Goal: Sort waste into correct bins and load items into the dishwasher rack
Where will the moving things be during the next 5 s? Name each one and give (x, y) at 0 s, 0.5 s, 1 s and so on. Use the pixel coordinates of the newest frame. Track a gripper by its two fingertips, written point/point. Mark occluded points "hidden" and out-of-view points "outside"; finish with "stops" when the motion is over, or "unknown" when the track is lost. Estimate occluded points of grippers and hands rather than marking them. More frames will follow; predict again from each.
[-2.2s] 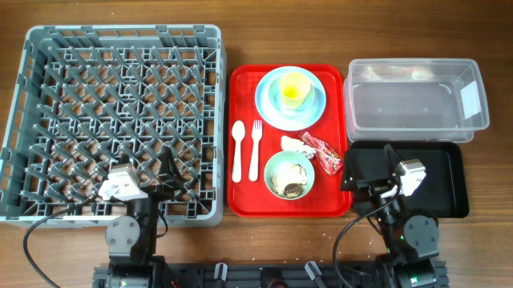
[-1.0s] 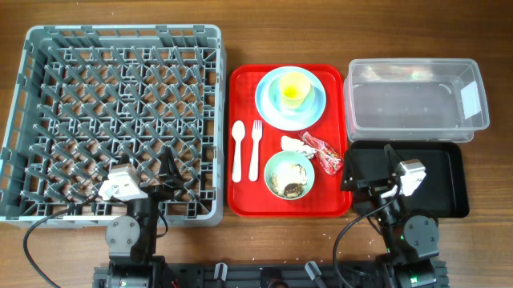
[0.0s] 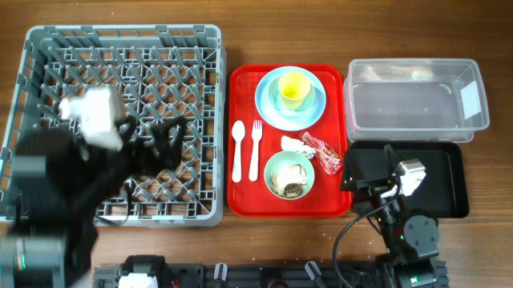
white plastic fork: (256, 150) (256, 150) (256, 150) (256, 148) (256, 146) (255, 145) (250, 138) (244, 131) (216, 132) (207, 133) (212, 133)
robot's left gripper: (137, 116)/(183, 116) (224, 130)/(224, 130) (258, 146)/(263, 146) (255, 150)/(260, 150) (253, 143)/(261, 144) (253, 138)/(262, 139) (253, 141)/(259, 141) (241, 116)/(242, 116) (200, 120)/(203, 120) (199, 121)/(206, 122) (195, 107)/(202, 106)

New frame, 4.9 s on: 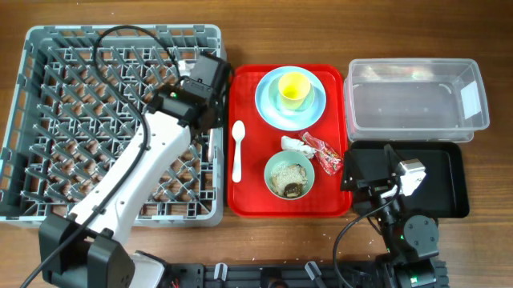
robot's left gripper: (193, 113)/(203, 112) (201, 109)/(205, 109) (206, 111)/(211, 111) (208, 109)/(210, 109) (209, 108)/(209, 108) (203, 104)/(207, 104) (205, 100)/(208, 100) (261, 149)/(264, 149) (236, 150)/(246, 149) (240, 145)/(245, 145) (242, 146)/(245, 146)

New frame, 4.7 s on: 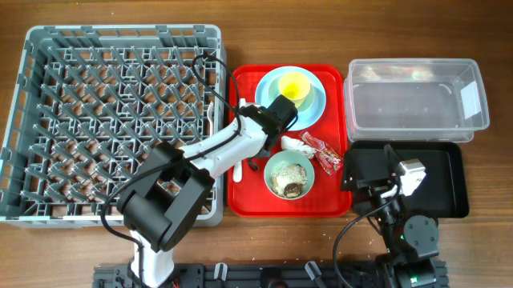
white plastic spoon: (238, 150) (249, 150) (232, 144) (215, 137) (201, 132) stops
robot's left gripper: (236, 146)/(242, 146) (244, 146)/(251, 146) (253, 147)/(253, 147) (212, 119)/(213, 119) (201, 122)/(202, 122) (191, 122)/(192, 122) (196, 122)/(196, 122) (196, 123)/(200, 123) (223, 122)/(228, 122) (230, 143)/(230, 143) (226, 148)/(226, 148)
robot's right gripper: (348, 151)/(385, 146) (348, 151)/(385, 146) (348, 151)/(385, 146) (348, 151)/(385, 146) (348, 151)/(385, 146) (348, 151)/(385, 146) (348, 151)/(385, 146) (348, 151)/(385, 146) (348, 151)/(385, 146) (348, 151)/(385, 146) (344, 154)/(373, 149)

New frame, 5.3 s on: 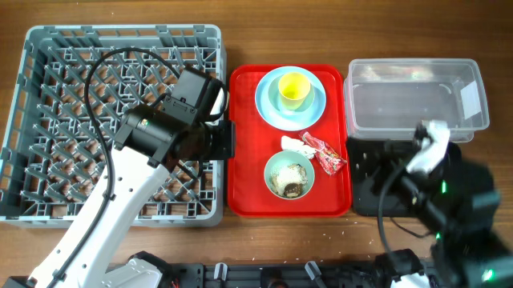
green bowl: (289, 175) (289, 175) (289, 175) (291, 177) (335, 175) (413, 168) (412, 164) (418, 143) (418, 143) (412, 145) (387, 103)
rice and food scraps: (289, 180) hidden hidden hidden hidden (419, 172) (416, 182) (404, 184) stops
robot's left gripper: (227, 144)/(227, 144) (136, 149)/(173, 131) (130, 152)/(174, 130) stops
robot's right gripper: (349, 140)/(385, 143) (266, 186)/(287, 180) (259, 181)/(273, 177) (266, 184)/(269, 183) (285, 168)/(285, 168) (400, 148)/(400, 148) (415, 155)/(415, 155) (427, 142)/(427, 142) (429, 141)/(429, 141) (423, 144)/(423, 144) (404, 108)/(404, 108)

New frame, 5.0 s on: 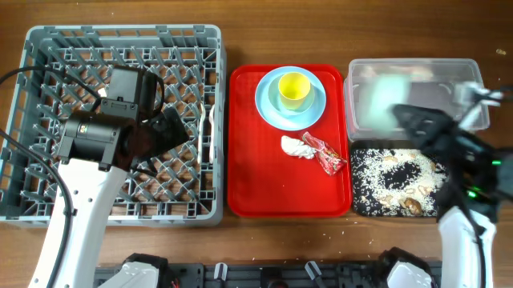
green bowl: (386, 100) (331, 134) (277, 168) (256, 182) stops
crumpled white napkin: (297, 147) hidden hidden hidden (305, 151) hidden (406, 117) hidden hidden hidden (406, 117)
red candy wrapper: (324, 153) (324, 153) (324, 153) hidden (324, 154) (324, 154) (321, 156) (359, 131) (384, 112) (382, 109) (379, 107)
light blue plate: (290, 98) (290, 98) (290, 98) (290, 98) (290, 98) (290, 98) (290, 98) (290, 98) (291, 102) (292, 109) (293, 116)
yellow cup: (294, 90) (294, 90) (294, 90) (294, 90) (294, 90) (294, 90) (294, 90) (294, 90) (296, 94) (299, 101) (303, 108)
robot's right gripper: (389, 109)/(389, 109) (277, 153)/(278, 153) (248, 174)/(258, 171) (287, 140)/(307, 137) (339, 95)/(342, 95) (351, 100)/(392, 107) (301, 150)/(319, 148) (349, 103)/(349, 103) (361, 97)/(382, 100) (296, 127)/(296, 127) (293, 129)/(293, 129)

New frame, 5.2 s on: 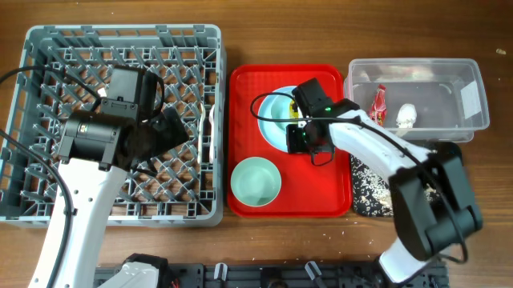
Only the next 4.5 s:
green bowl: (256, 182) (256, 182) (256, 182) (256, 182) (246, 176) (231, 166) (213, 161) (198, 173) (194, 180) (194, 181)
robot's left gripper: (130, 152)/(173, 130) (130, 152)/(173, 130) (126, 127)/(170, 106) (263, 186)/(268, 188) (274, 189)/(277, 190) (250, 148)/(250, 148) (219, 157)/(219, 157) (195, 156)/(195, 156) (160, 152)/(182, 138) (202, 174)/(202, 174)
robot's right gripper: (295, 147)/(296, 147) (374, 99)/(419, 105) (361, 102)/(405, 105) stops

